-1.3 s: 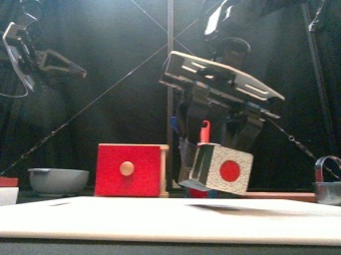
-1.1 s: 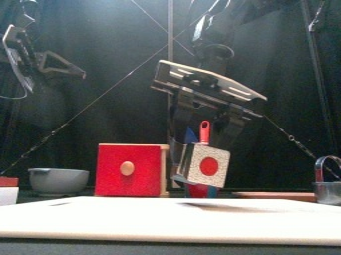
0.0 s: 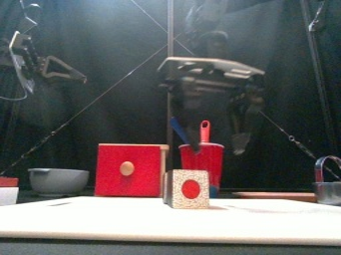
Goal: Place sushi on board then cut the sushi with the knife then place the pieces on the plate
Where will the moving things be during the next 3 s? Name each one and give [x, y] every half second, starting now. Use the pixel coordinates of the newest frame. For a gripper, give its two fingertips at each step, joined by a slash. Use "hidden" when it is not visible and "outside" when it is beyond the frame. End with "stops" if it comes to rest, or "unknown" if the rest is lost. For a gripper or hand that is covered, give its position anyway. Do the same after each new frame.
robot's left gripper: [79, 76]/[79, 76] [81, 75]/[81, 75] [82, 75]/[82, 75] [82, 76]/[82, 76] [80, 83]/[80, 83] [77, 89]/[77, 89] [76, 90]/[76, 90]
robot's right gripper: [209, 133]/[247, 134] [268, 116]/[285, 121] [248, 121]/[256, 131] [222, 125]/[228, 136] [202, 126]/[208, 139] [200, 132]/[205, 141] [201, 130]/[205, 139]

